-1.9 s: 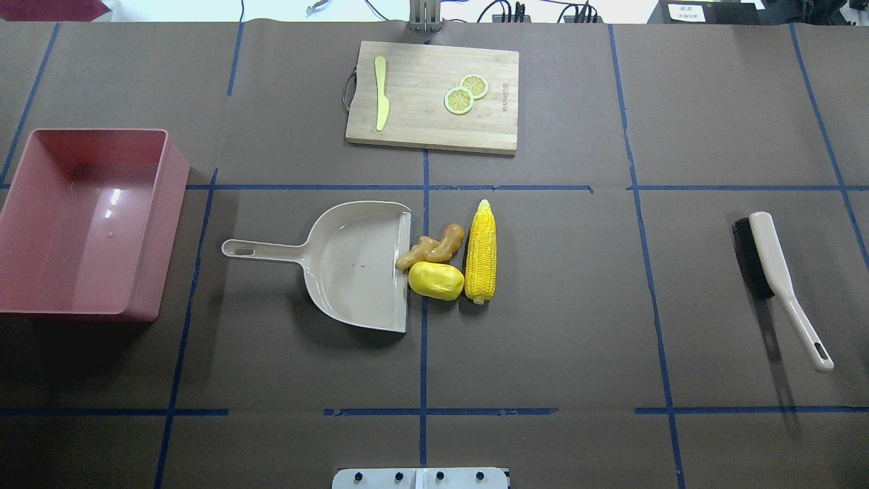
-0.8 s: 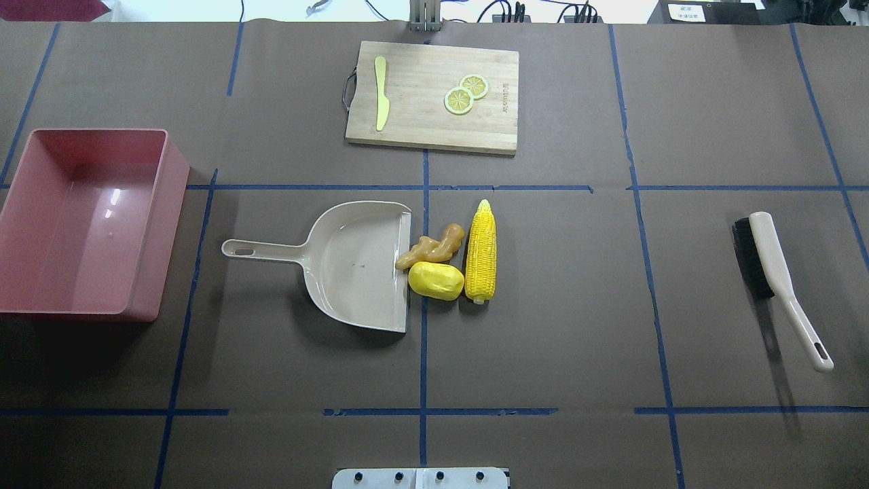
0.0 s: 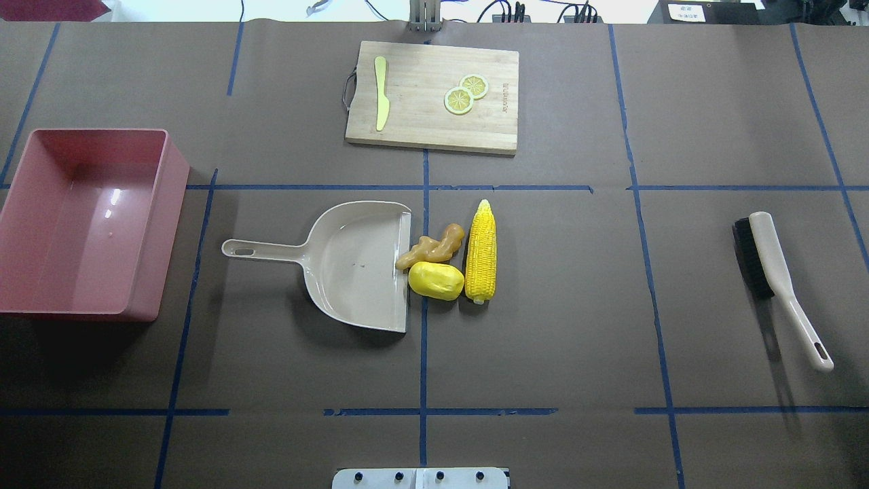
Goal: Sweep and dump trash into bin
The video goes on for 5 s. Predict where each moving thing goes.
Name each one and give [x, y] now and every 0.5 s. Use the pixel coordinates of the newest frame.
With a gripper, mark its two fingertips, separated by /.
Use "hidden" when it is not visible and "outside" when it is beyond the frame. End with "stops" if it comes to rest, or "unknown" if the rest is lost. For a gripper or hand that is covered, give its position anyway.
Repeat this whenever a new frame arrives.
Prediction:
beige brush with black bristles: [774, 274] [774, 274] [774, 274] [774, 274] [771, 275] [769, 275] [765, 273] [759, 267] stops
robot's left gripper: outside outside outside outside outside outside outside outside/[0, 147] [138, 92]/[160, 129] [256, 145]/[268, 192] [285, 191]/[286, 241]
robot's right gripper: outside [792, 258]/[850, 254] [790, 298]/[841, 293] [764, 320]/[814, 315] [768, 327]/[797, 323] [772, 328]/[786, 327] [766, 325]/[780, 323] [760, 319]/[774, 317] stops

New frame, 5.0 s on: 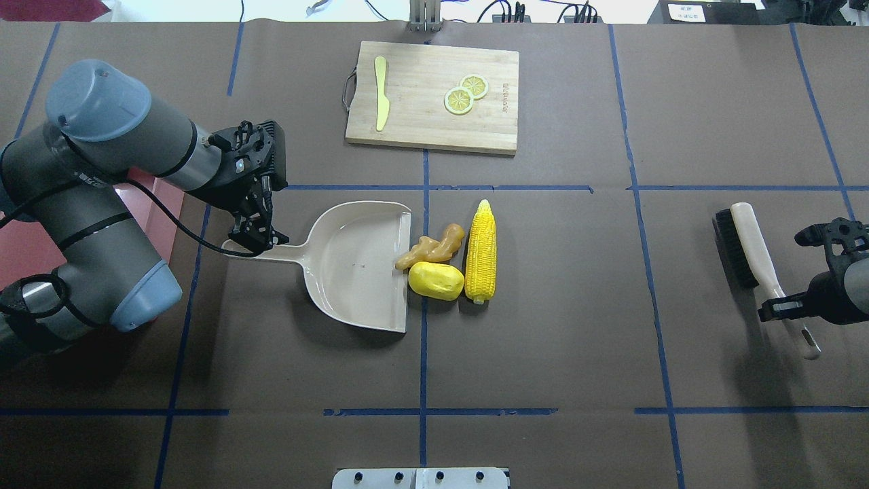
beige dustpan: [345, 264] [345, 264] [345, 264] [345, 264] [345, 264] [344, 269] [342, 259] [340, 248] [339, 239] [343, 240] [346, 243]
robot's left gripper: [285, 191]/[286, 241] [283, 219]/[280, 269] [288, 240]/[284, 289] [295, 253]/[290, 301] [301, 258]/[297, 300] [303, 269]/[301, 290] [301, 257]/[299, 276] [295, 249]/[294, 267] [296, 235]/[295, 252] stops

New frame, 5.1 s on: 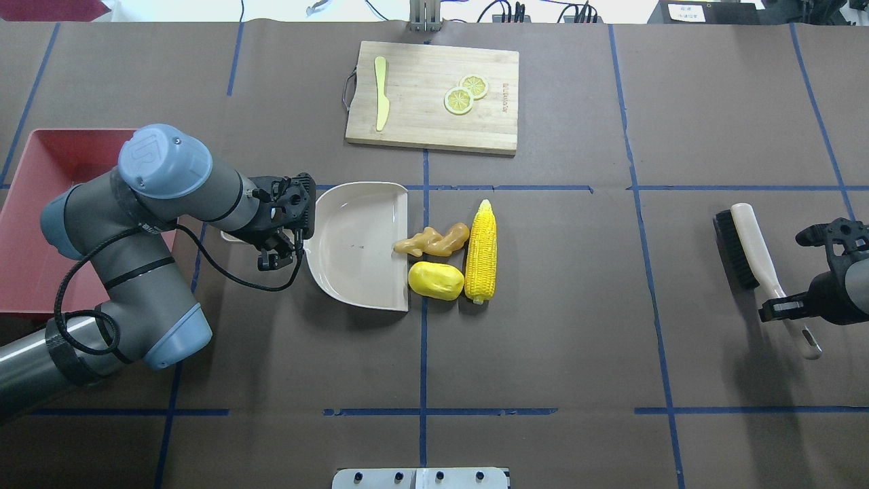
beige brush with black bristles: [756, 265] [754, 265] [732, 257] [659, 270] [573, 289] [531, 299] [487, 299] [466, 296] [439, 294] [422, 296] [414, 298]
yellow corn cob: [482, 254] [482, 254] [482, 254] [482, 254] [482, 254] [482, 254] [454, 252] [437, 248] [411, 244] [395, 241] [390, 238]
ginger root: [433, 242] [436, 247] [437, 247] [437, 247] [437, 247] [437, 247] [421, 239] [402, 231] [379, 233] [364, 232] [358, 233]
lumpy yellow potato: [436, 280] [436, 280] [436, 280] [436, 280] [436, 280] [436, 280] [408, 282] [387, 284] [367, 285] [352, 284] [351, 284]
robot's right gripper: [760, 316]/[773, 314] [756, 314]/[769, 313] [707, 304]/[721, 304] [628, 312]/[642, 313] [552, 343]/[566, 344] [501, 346]/[516, 347] [471, 345]/[485, 346] [447, 341]/[461, 341] [428, 339]/[443, 339] [407, 342]/[421, 342] [397, 345]/[412, 346]

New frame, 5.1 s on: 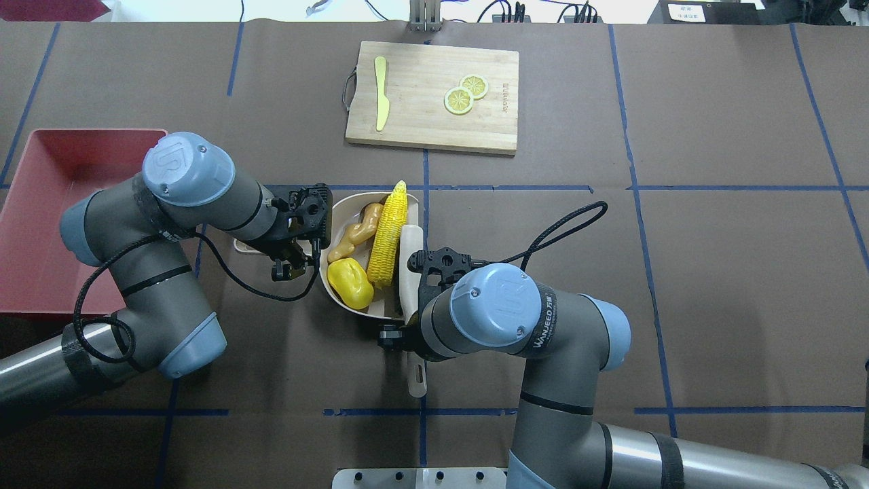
beige brush with black bristles: [411, 299] [435, 299] [458, 299] [469, 297] [462, 284] [451, 273] [423, 273] [407, 280] [411, 282] [420, 282] [428, 283]
yellow corn cob: [388, 238] [407, 241] [425, 244] [429, 244] [428, 244] [426, 244] [395, 239] [378, 236] [381, 235] [388, 235] [396, 235]
robot's right gripper: [397, 345]/[411, 346] [411, 343]/[426, 343] [444, 346]/[460, 347] [463, 344]/[478, 343] [456, 327]/[471, 327] [435, 315]/[449, 314] [409, 315]/[424, 315] [395, 327]/[410, 326] [397, 333]/[411, 332] [412, 330]/[426, 328] [421, 329]/[436, 328]

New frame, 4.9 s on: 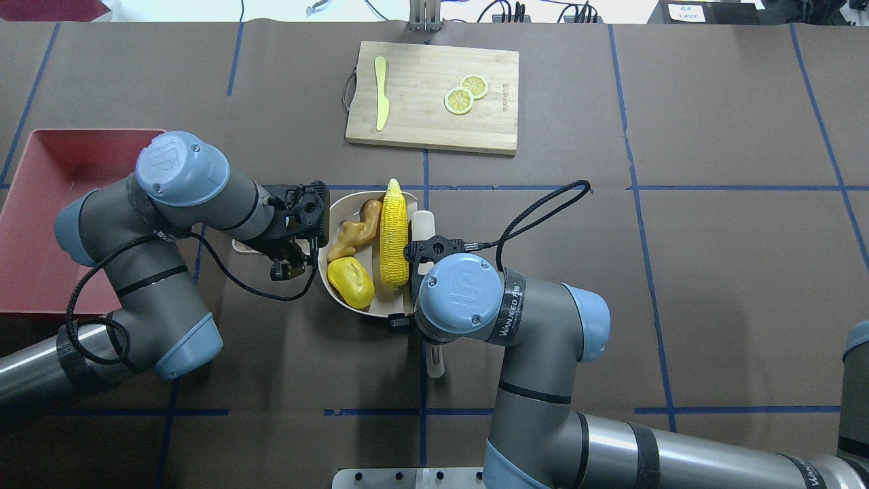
beige dustpan: [357, 253] [357, 251] [357, 251] [356, 248] [356, 240] [360, 225] [357, 216] [349, 206] [301, 174] [242, 153] [167, 126]
beige brush with black bristles: [426, 283] [430, 284] [434, 283] [446, 281] [466, 280] [485, 277] [491, 273] stops
yellow corn cob: [394, 235] [400, 234] [398, 232] [395, 228] [394, 220] [391, 205] [383, 195] [374, 184] [328, 154] [268, 132] [195, 107]
ginger root: [356, 231] [358, 230] [357, 229] [354, 226] [353, 220] [353, 206] [347, 199] [338, 190] [290, 160] [230, 142] [158, 116]
lumpy yellow potato: [350, 283] [352, 281] [350, 281] [348, 279] [348, 273] [352, 262] [349, 252] [340, 242] [293, 213] [232, 194] [159, 169]
robot's left gripper: [313, 247]/[312, 264] [313, 245]/[312, 263] [309, 246]/[308, 264] [309, 246]/[308, 264] [307, 240]/[307, 258] [308, 230]/[309, 249] [305, 221]/[306, 240] [297, 215]/[299, 233] [247, 184]/[249, 203] [182, 168]/[184, 188] [112, 141]/[113, 162]
robot's right gripper: [419, 329]/[433, 328] [424, 330]/[439, 328] [427, 330]/[442, 328] [440, 330]/[455, 329] [464, 327]/[478, 325] [481, 324]/[495, 322] [490, 321]/[504, 320] stops

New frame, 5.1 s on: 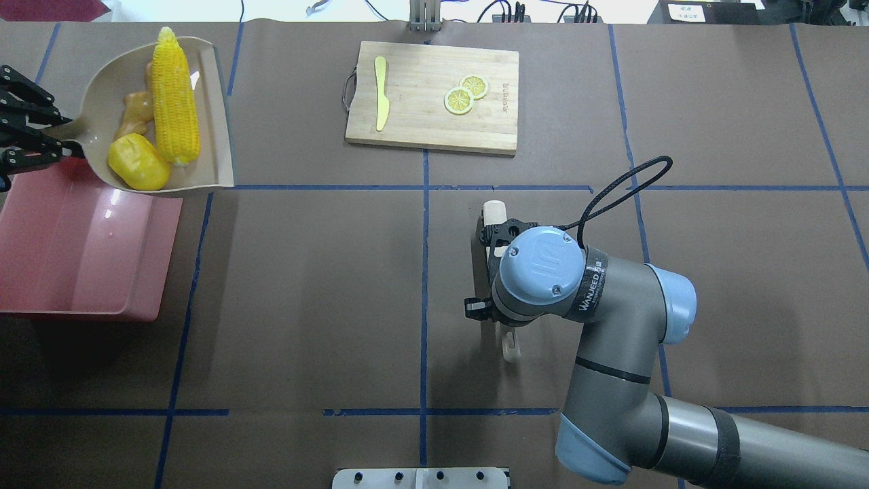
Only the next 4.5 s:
beige dustpan: [145, 118] [95, 114] [45, 109] [5, 108] [2, 116] [0, 125] [0, 118] [0, 112] [4, 113] [21, 83]
yellow corn cob: [174, 99] [124, 102] [75, 105] [36, 111] [34, 126] [33, 141] [83, 179] [133, 217] [144, 225] [144, 225]
ginger root: [137, 109] [88, 97] [39, 86] [2, 81] [7, 98] [11, 115] [65, 145] [120, 175] [132, 182] [132, 182]
lumpy yellow potato: [139, 162] [89, 156] [39, 151] [0, 147] hidden hidden hidden [84, 242] [64, 275] [65, 277]
robot's left gripper: [92, 135]/[94, 156] [25, 119]/[28, 140] outside outside outside outside outside outside outside outside

